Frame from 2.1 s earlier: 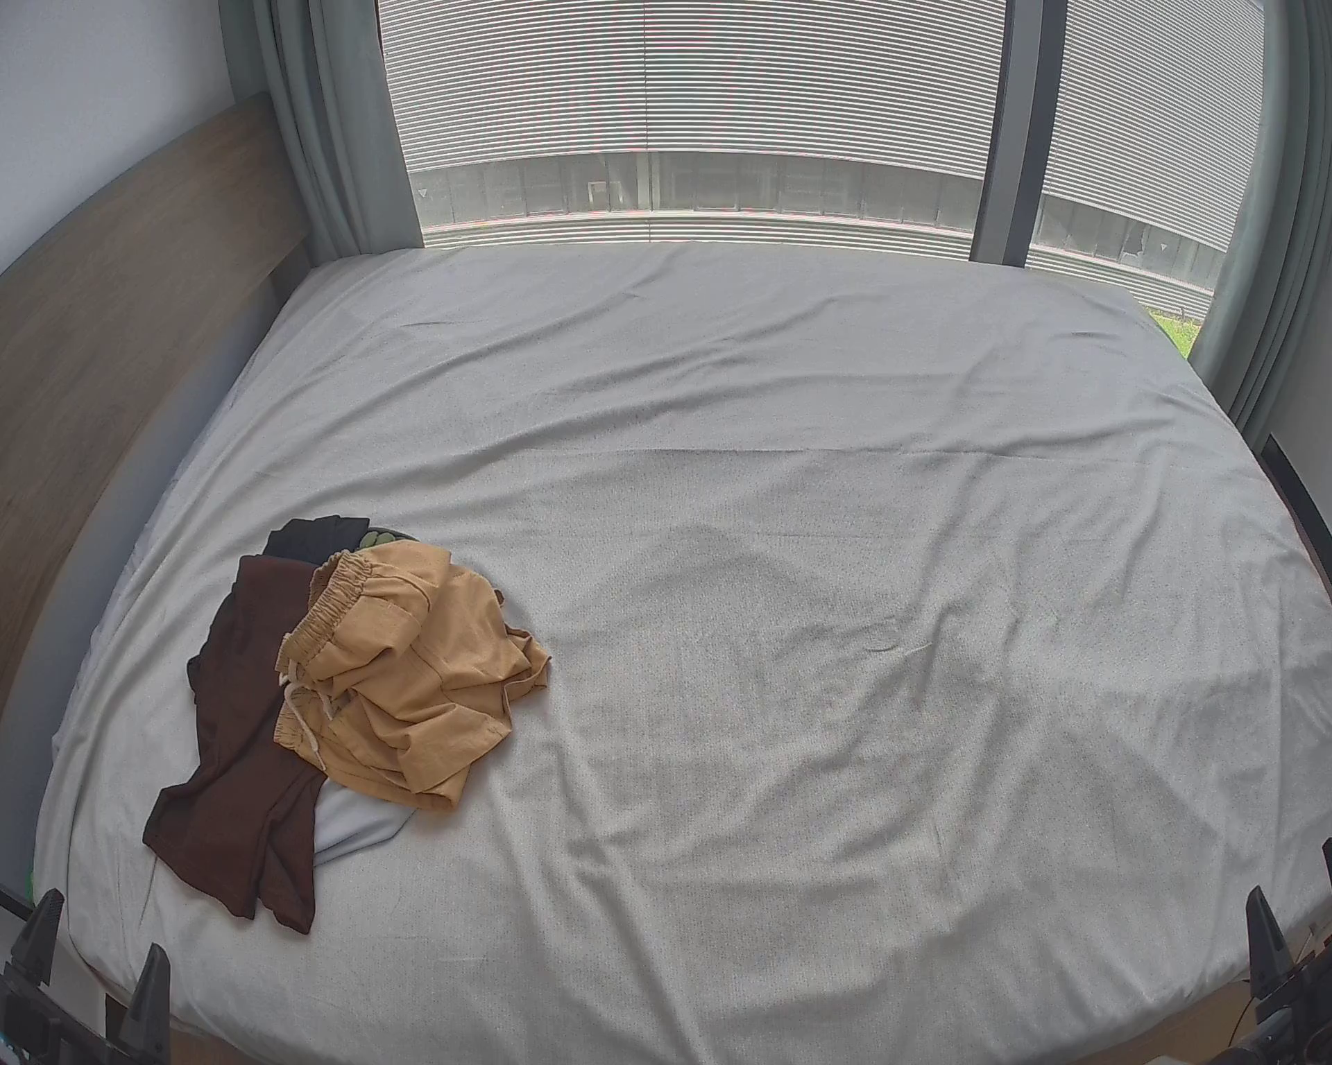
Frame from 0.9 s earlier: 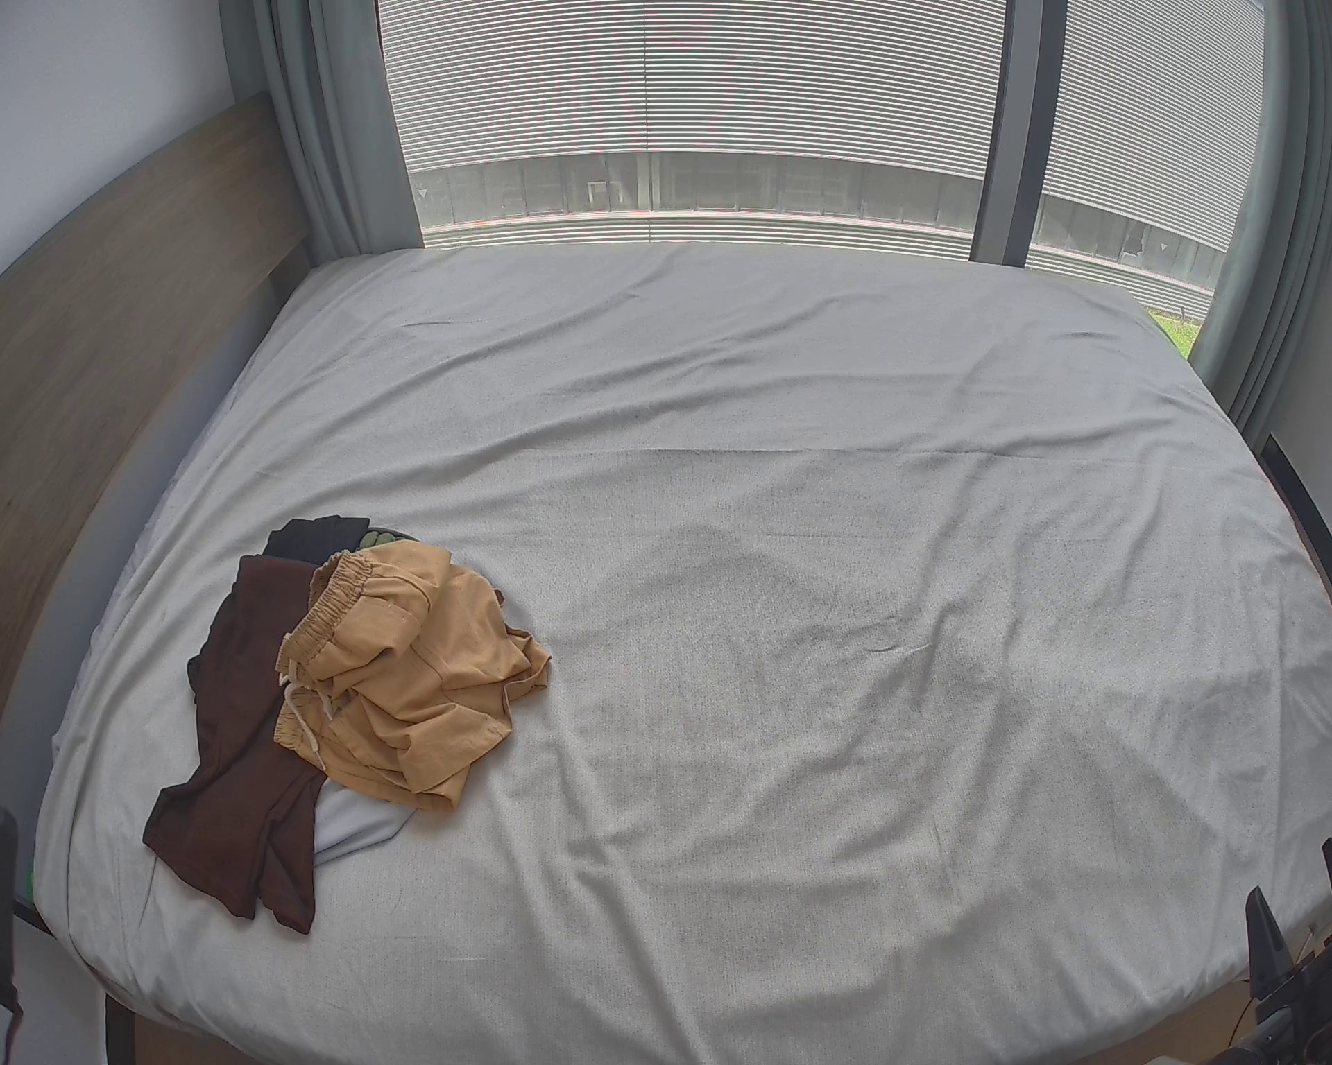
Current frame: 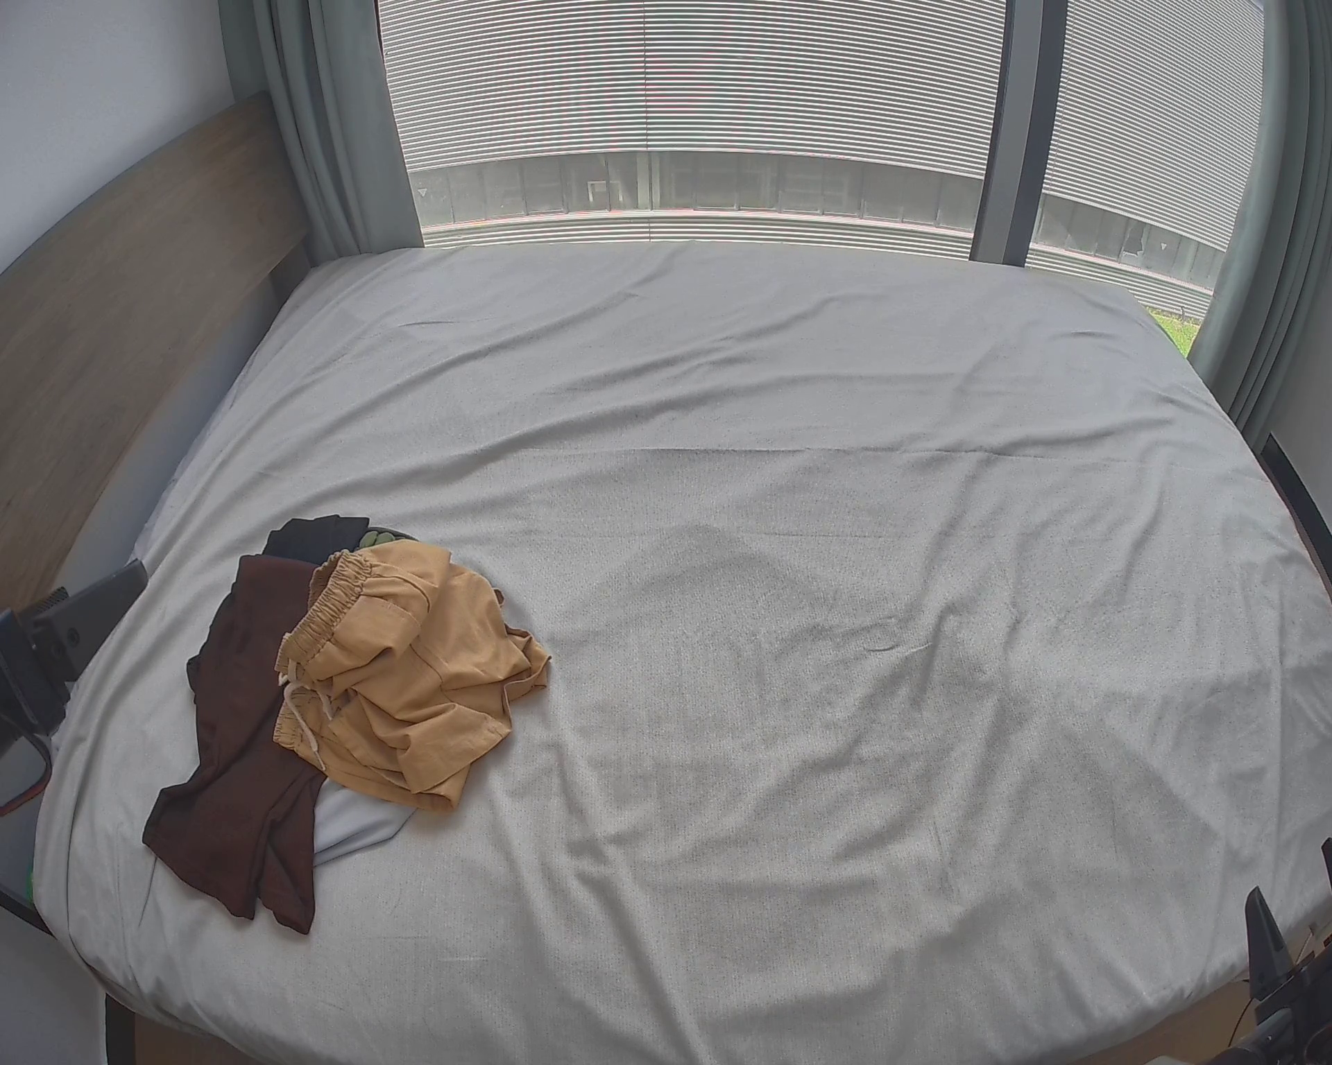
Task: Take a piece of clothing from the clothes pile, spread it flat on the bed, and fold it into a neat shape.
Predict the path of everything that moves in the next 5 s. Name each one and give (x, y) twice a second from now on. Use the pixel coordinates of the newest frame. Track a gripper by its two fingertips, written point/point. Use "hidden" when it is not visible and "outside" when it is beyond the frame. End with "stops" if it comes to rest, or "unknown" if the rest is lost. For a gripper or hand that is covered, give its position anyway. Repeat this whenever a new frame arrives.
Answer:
robot's left gripper: (64, 589)/(135, 566) (114, 554)/(187, 524) (177, 551)/(243, 521) (222, 547)/(283, 517) (263, 571)/(321, 542) (305, 581)/(364, 554) (347, 596)/(408, 572) (372, 601)/(433, 580) (398, 596)/(406, 593) (395, 582)/(398, 579) (387, 534)/(389, 531)

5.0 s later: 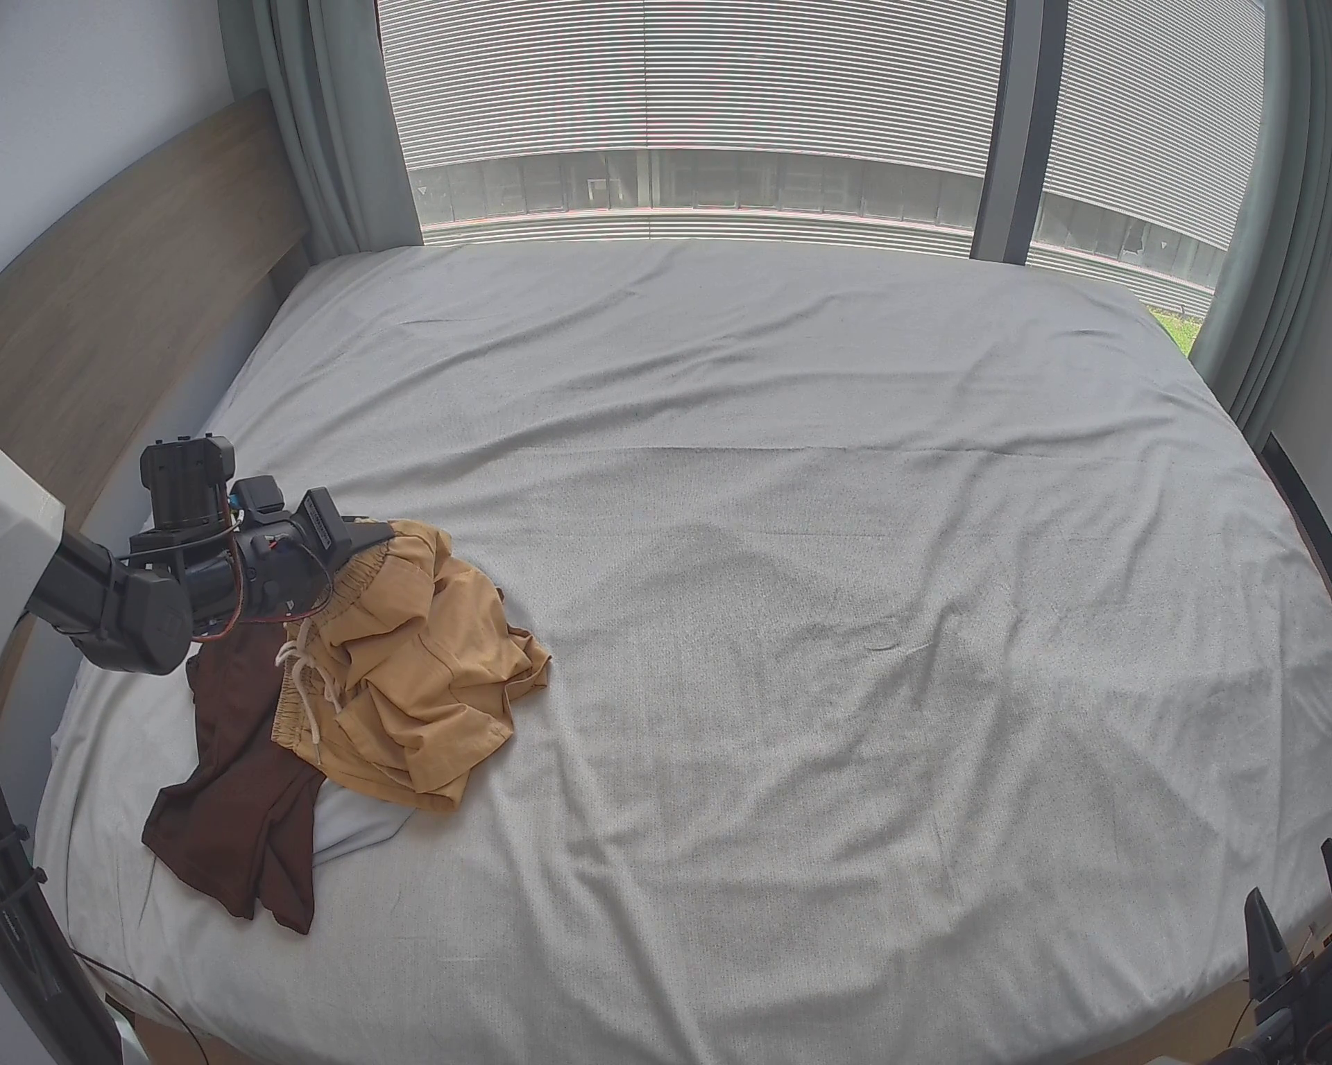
tan drawstring shorts: (406, 672) (406, 666) (410, 659) (452, 636) (493, 613) (533, 593) (568, 582) (623, 575) (683, 567) (755, 562) (744, 590)
robot's left gripper: (387, 534)/(389, 531) (399, 519)/(401, 515) (423, 503)/(426, 499) (439, 438)/(441, 433) (469, 356)/(468, 349) (477, 283)/(475, 274) (530, 272)/(528, 262) (579, 227)/(575, 217) (689, 228)/(684, 216) (776, 175)/(771, 162) (728, 277)/(724, 267)

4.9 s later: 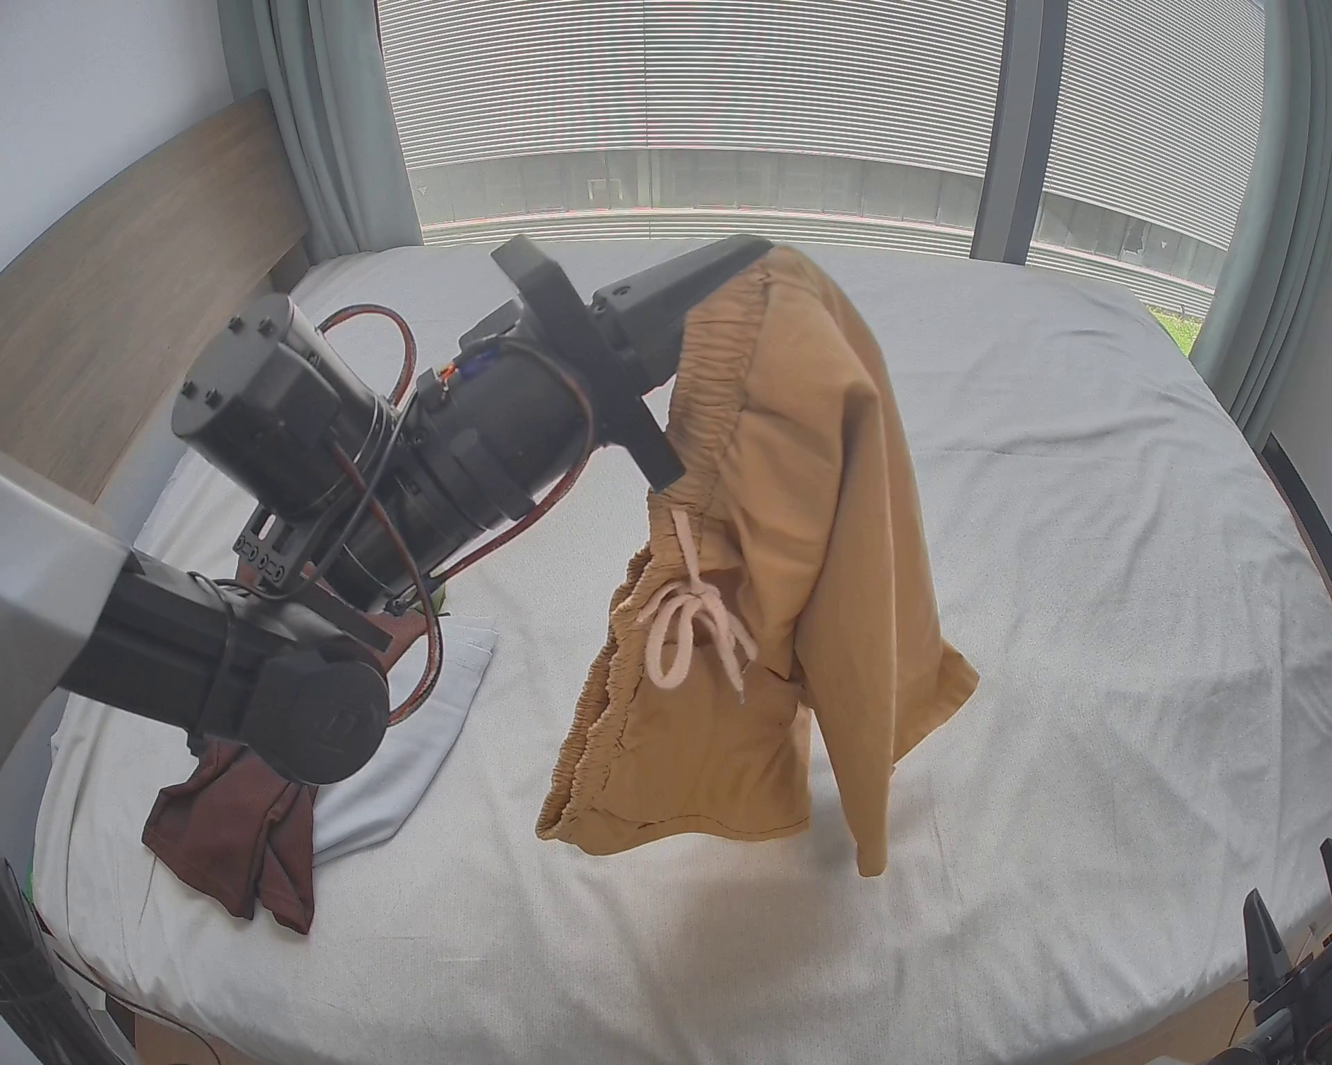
tan drawstring shorts: (762, 582) (672, 622) (643, 634) (624, 645) (617, 654) (614, 657) (612, 659) (610, 661) stops
robot's left gripper: (763, 251)/(758, 241) (616, 357)/(612, 348) (520, 391)/(518, 384) (467, 416)/(465, 409) (459, 441)/(457, 435) (462, 454)/(461, 448) (459, 459)/(457, 453) (457, 469)/(456, 463) (457, 495)/(457, 490) (463, 511)/(462, 507) (465, 515)/(465, 510)
robot's right gripper: (1258, 886)/(1327, 839) (1257, 886)/(1327, 839) (1258, 886)/(1327, 839) (1259, 884)/(1329, 838) (1259, 884)/(1328, 839) (1315, 836)/outside outside (1146, 425)/(1173, 469) (1007, 492)/(1058, 524) (893, 586)/(953, 610) (838, 660)/(901, 677)

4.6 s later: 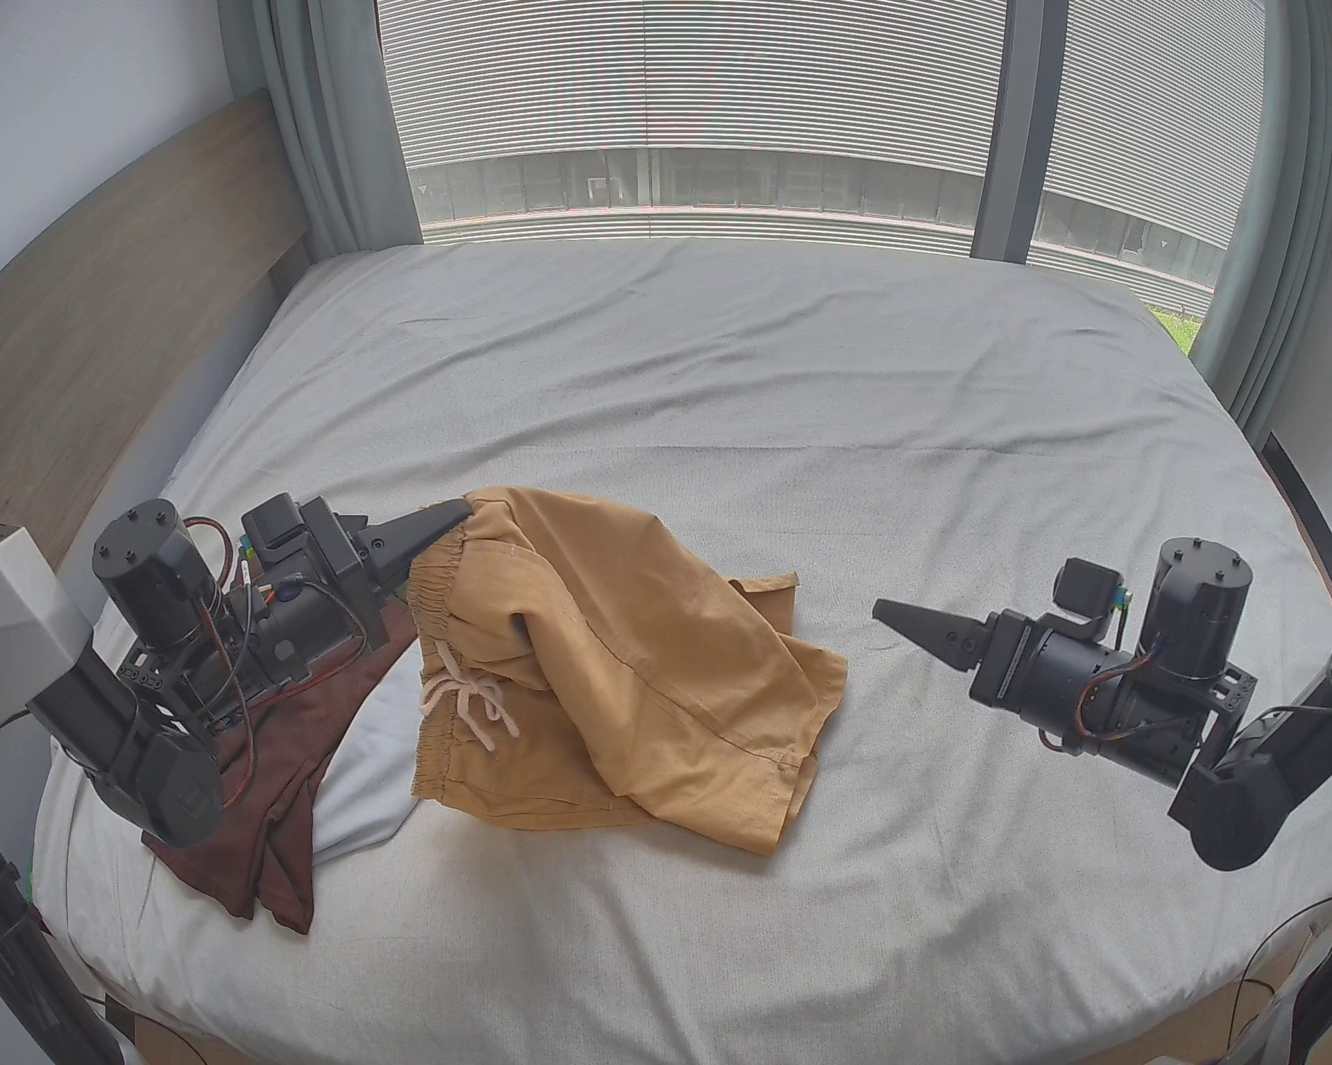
tan drawstring shorts: (614, 670) (614, 670) (614, 671) (614, 672) (614, 672) (614, 672) (614, 672) (615, 673) (619, 675) (629, 682) (639, 695)
robot's left gripper: (464, 512)/(463, 507) (465, 515)/(465, 511) (468, 521)/(468, 516) (469, 521)/(469, 517) (469, 522)/(469, 517) (470, 523)/(470, 519) (473, 525)/(473, 520) (478, 533)/(478, 528) (478, 533)/(478, 528) (474, 555)/(474, 550) (453, 630)/(454, 628)
robot's right gripper: (882, 600)/(943, 623) (830, 669)/(893, 686) (782, 732)/(847, 745) (760, 754)/(825, 767) (746, 757)/(811, 770) (727, 747)/(792, 761) (727, 739)/(790, 755) (723, 740)/(782, 755) (766, 740)/(769, 740) (817, 716)/(819, 717) (890, 662)/(891, 664)

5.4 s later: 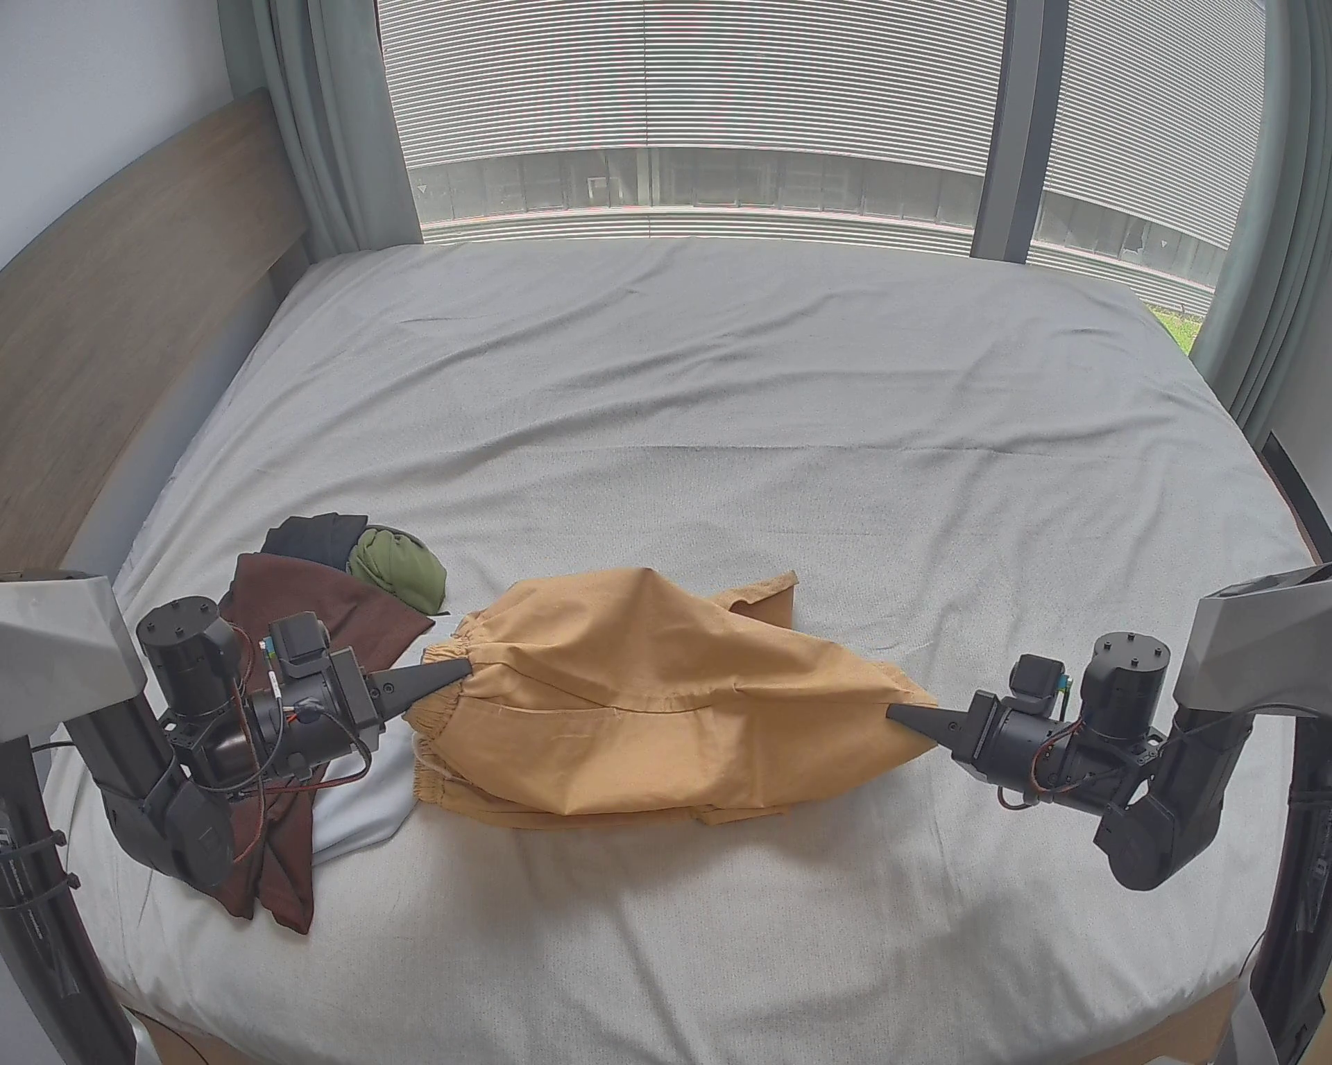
tan drawstring shorts: (647, 705) (647, 709) (645, 709) (645, 709) (645, 701) (663, 682) (674, 670) (683, 659) (691, 643) (697, 637) (693, 627)
robot's left gripper: (464, 667)/(465, 665) (467, 661)/(468, 659) (466, 658)/(467, 656) (466, 656)/(467, 654) (465, 642)/(466, 640) (459, 617)/(459, 615) (452, 612)/(453, 610) (444, 598)/(444, 596) (434, 580)/(434, 578) (429, 570)/(429, 568) (408, 540)/(408, 538)
robot's right gripper: (892, 704)/(894, 706) (861, 724)/(873, 733) (819, 715)/(859, 737) (832, 719)/(845, 725) (852, 681)/(854, 682) (907, 589)/(909, 590) (938, 550)/(939, 551) (955, 523)/(956, 524) (992, 491)/(993, 492) (1013, 479)/(1013, 480) (1018, 483)/(1019, 484)

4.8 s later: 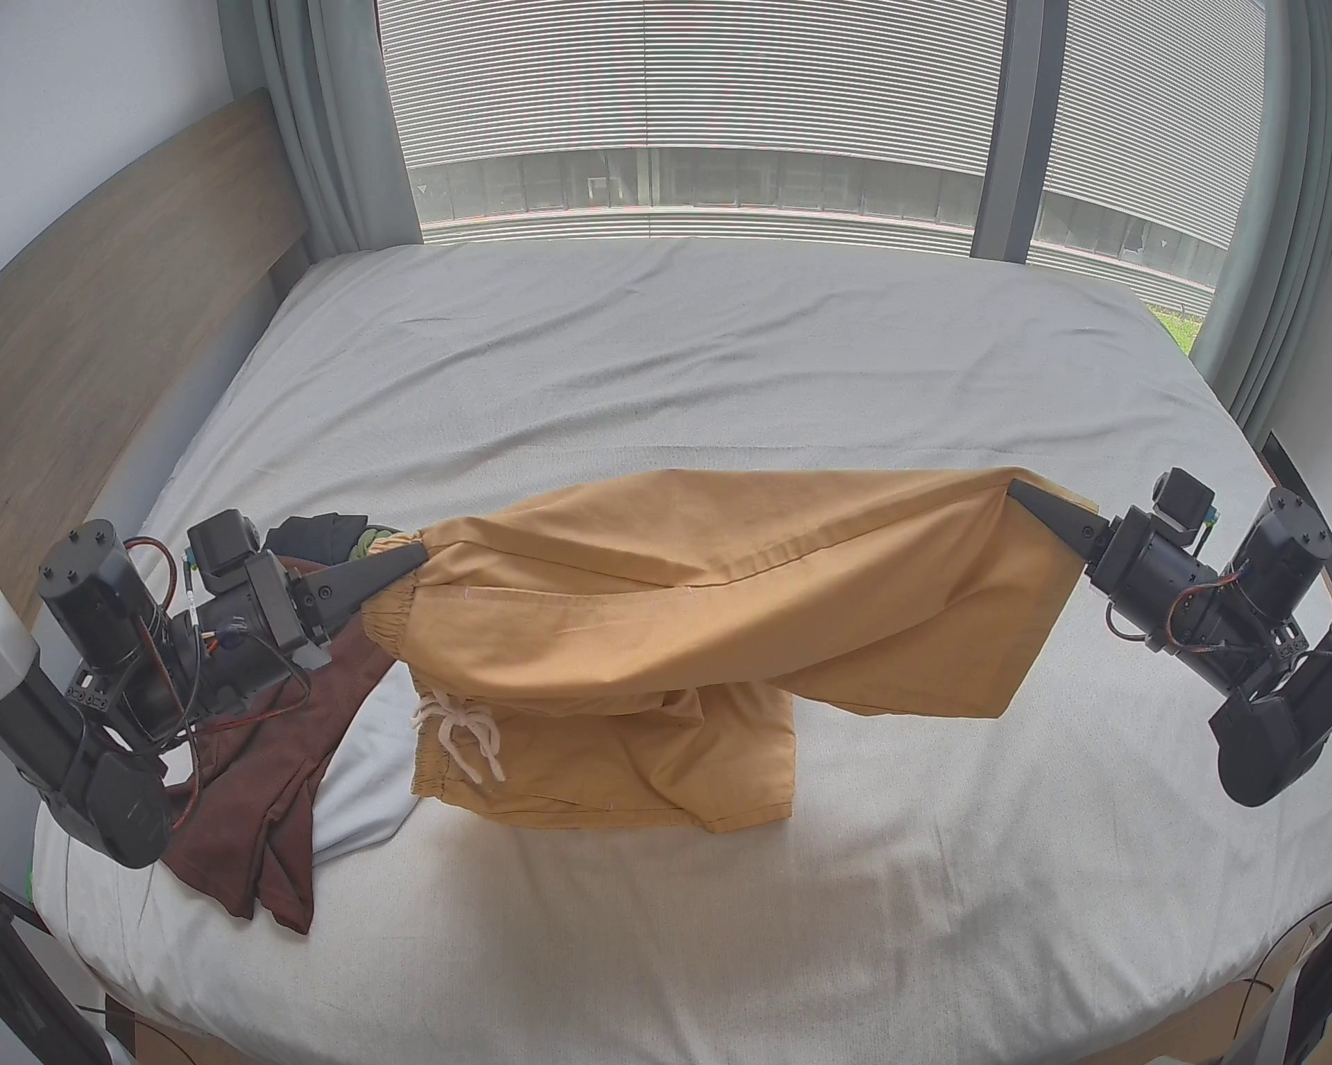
tan drawstring shorts: (695, 632) (689, 618) (689, 612) (689, 606) (700, 601) (690, 605) (666, 611) (654, 607) stops
robot's left gripper: (417, 553)/(418, 551) (395, 506)/(394, 502) (388, 489)/(387, 485) (374, 473)/(373, 469) (372, 477)/(371, 472) (369, 485)/(368, 481) (355, 485)/(354, 481) (363, 464)/(363, 460) (383, 446)/(384, 443) (399, 455)/(399, 451) (405, 460)/(405, 456)
robot's right gripper: (1017, 481)/(1018, 482) (1020, 484)/(1021, 485) (1027, 486)/(1027, 487) (1035, 476)/(1036, 476) (1052, 440)/(1052, 441) (1041, 454)/(1042, 454) (995, 465)/(996, 466) (952, 450)/(952, 451) (927, 440)/(928, 441) (924, 448)/(925, 448) (907, 452)/(908, 453)

